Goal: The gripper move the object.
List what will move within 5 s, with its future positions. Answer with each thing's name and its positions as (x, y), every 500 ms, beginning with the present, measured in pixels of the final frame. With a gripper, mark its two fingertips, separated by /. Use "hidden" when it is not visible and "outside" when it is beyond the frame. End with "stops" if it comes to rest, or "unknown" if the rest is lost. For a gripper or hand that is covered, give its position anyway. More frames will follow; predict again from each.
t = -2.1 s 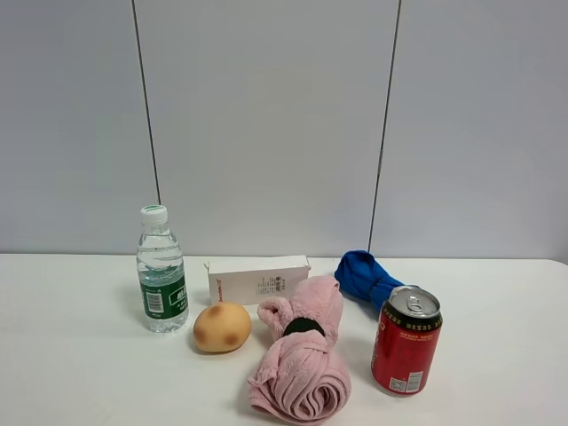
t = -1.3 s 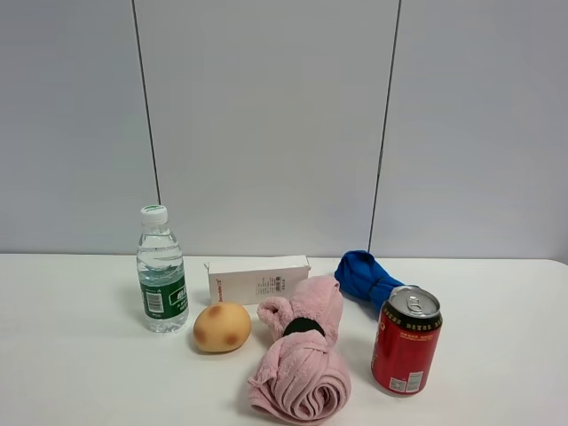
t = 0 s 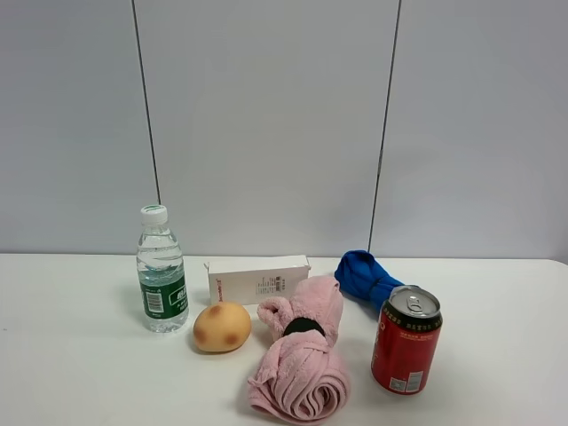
rolled blue towel: (375, 284) (375, 284) (375, 284) (375, 284) (375, 284) (374, 281) (368, 206) (361, 132) (254, 186) (111, 305) (116, 362)
black robot gripper: outside (467, 178)/(545, 178) (403, 239)/(467, 227) (374, 279)/(421, 262) (363, 294)/(405, 275) (356, 299)/(395, 280) (346, 222)/(382, 207) (336, 146)/(369, 133) (229, 204)/(258, 188) (87, 330)/(112, 307) (97, 390)/(116, 364)

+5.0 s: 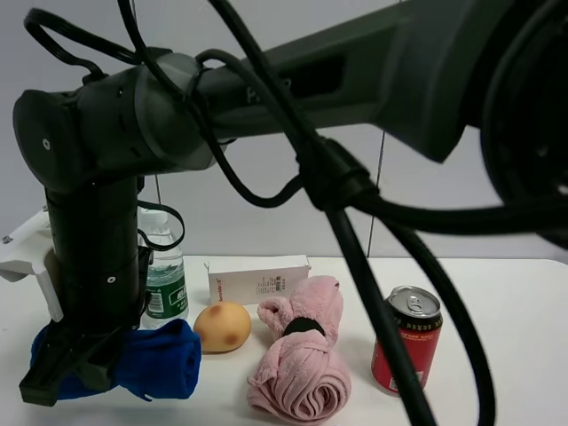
rolled blue towel: (116, 361) (107, 374) (95, 391) stops
black robot gripper: (98, 390)/(117, 364) (88, 399)/(115, 363) (73, 382)/(122, 318) (57, 302)/(113, 233) outside outside outside outside outside outside outside

